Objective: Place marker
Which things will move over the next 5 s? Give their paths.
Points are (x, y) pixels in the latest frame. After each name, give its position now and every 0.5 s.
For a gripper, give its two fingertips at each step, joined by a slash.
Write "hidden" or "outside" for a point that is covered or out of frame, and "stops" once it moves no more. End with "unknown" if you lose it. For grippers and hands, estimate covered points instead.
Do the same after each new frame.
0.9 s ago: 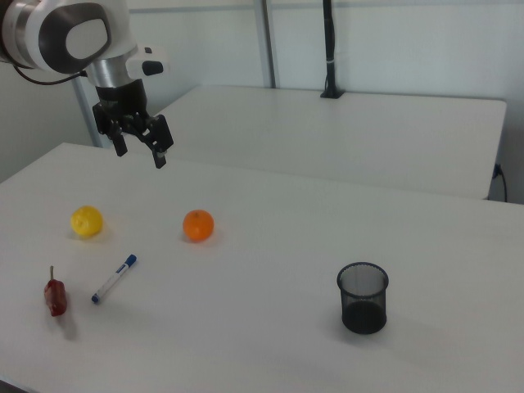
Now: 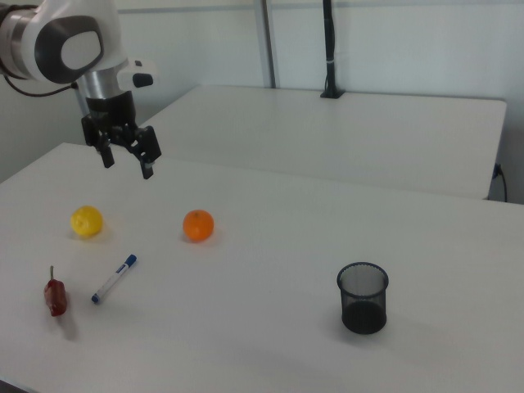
blue and white marker: (114, 278) (114, 278) (114, 278) (114, 278) (113, 278) (112, 278) (119, 252) (127, 225) (128, 200) (149, 183) (231, 189)
gripper: (148, 176)/(112, 166) (123, 216)/(89, 210) (128, 251)/(99, 248) (131, 262)/(105, 259) (131, 266)/(110, 264) (126, 266)/(121, 265) (130, 255)/(125, 254) (142, 214)/(137, 213) (140, 181)/(135, 179) (158, 167)/(152, 165) (237, 154)/(231, 152)

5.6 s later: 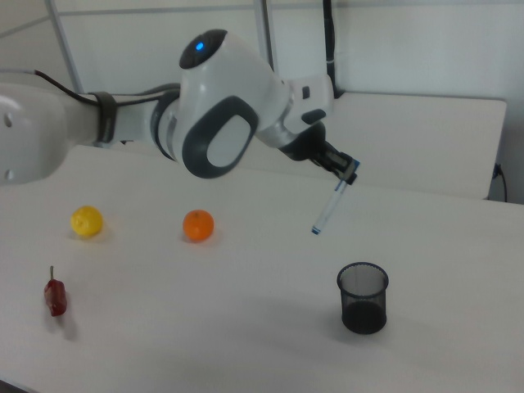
blue and white marker: (336, 197) (362, 234) (371, 258) (369, 276) (368, 288) stops
gripper: (349, 178)/(343, 175) (386, 217)/(380, 214) (386, 240)/(380, 237) (392, 246)/(373, 236) (395, 247)/(362, 229) (341, 222)/(310, 199) (250, 180)/(221, 160) (191, 159)/(162, 144) (185, 167)/(147, 160) stops

